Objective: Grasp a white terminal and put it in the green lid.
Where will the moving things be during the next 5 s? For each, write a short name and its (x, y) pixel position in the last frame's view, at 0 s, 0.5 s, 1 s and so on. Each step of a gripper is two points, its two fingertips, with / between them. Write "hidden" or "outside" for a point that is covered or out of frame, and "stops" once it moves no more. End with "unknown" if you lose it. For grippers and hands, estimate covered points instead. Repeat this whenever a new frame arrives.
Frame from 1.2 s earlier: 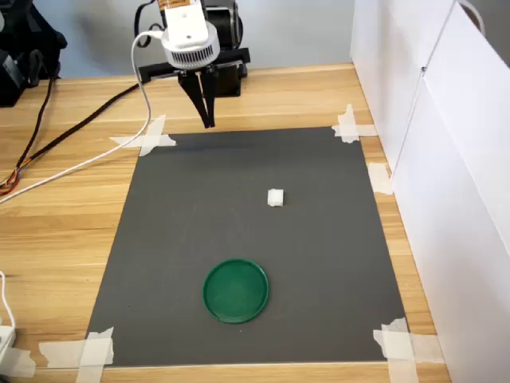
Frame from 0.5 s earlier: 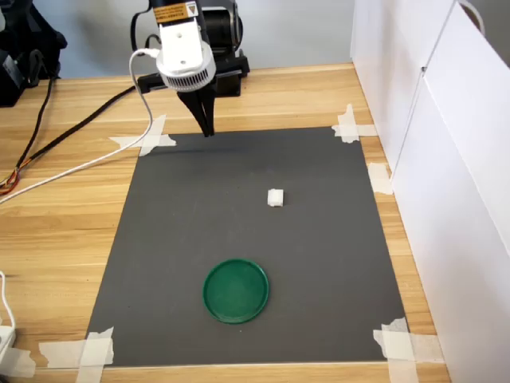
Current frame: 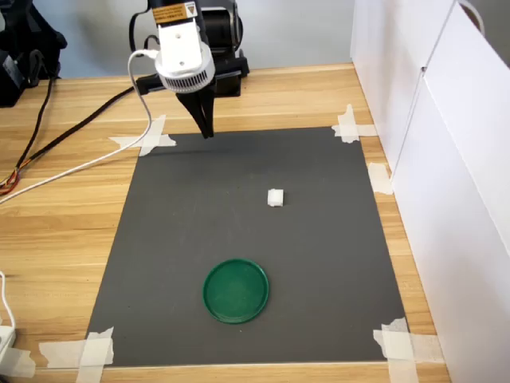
gripper: (211, 135)/(211, 135) (206, 157)/(206, 157) (196, 189)/(196, 189) (252, 181)/(252, 181) (271, 140)/(270, 140) (262, 125)/(244, 154) (272, 133)/(253, 166) (289, 147)/(264, 180) (282, 163)/(263, 193) (274, 174)/(264, 207) (277, 171)/(268, 205)

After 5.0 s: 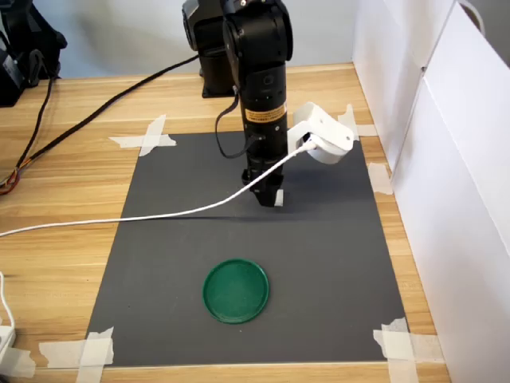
white terminal block: (276, 198) (276, 198) (276, 199) (258, 220) (236, 247) (214, 274) (223, 284) (228, 284) stops
gripper: (277, 171)/(268, 205) (275, 180)/(267, 214) (275, 190)/(271, 207) (285, 190)/(278, 207) (251, 198)/(235, 217) (219, 258)/(199, 276) (231, 270)/(214, 290) (238, 259)/(213, 289) (164, 153)/(149, 157) (139, 22)/(139, 22) (185, 97)/(185, 97)

